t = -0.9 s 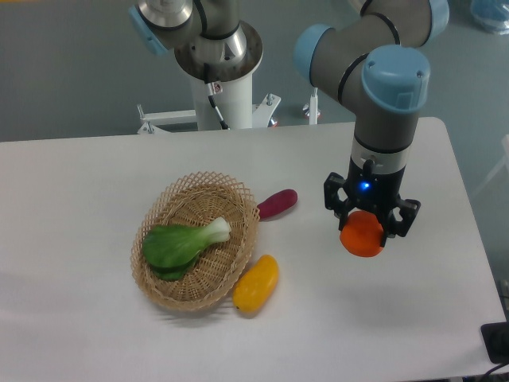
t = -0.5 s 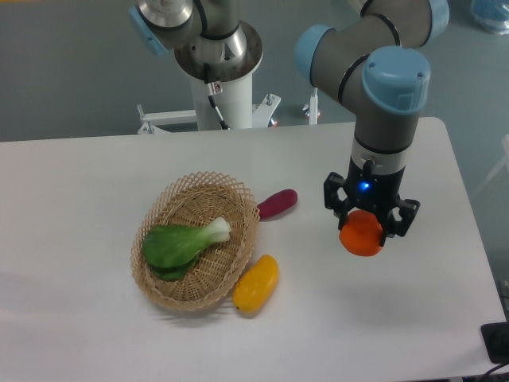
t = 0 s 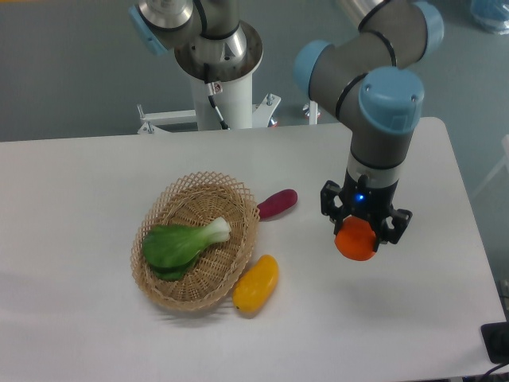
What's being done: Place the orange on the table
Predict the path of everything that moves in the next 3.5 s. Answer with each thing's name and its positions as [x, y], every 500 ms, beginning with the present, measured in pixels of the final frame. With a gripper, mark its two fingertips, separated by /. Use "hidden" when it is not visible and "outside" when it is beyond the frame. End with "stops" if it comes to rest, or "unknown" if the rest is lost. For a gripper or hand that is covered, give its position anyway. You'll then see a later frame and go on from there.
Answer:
orange fruit: [355, 240] [360, 262] [342, 268] [328, 273] stops
gripper: [370, 245]/[340, 232] [375, 267]/[348, 255] [352, 275]/[324, 268] [342, 275]/[313, 267] [341, 275]/[310, 267] [349, 276]/[308, 265] [373, 279]/[326, 267] [407, 258]/[355, 243]

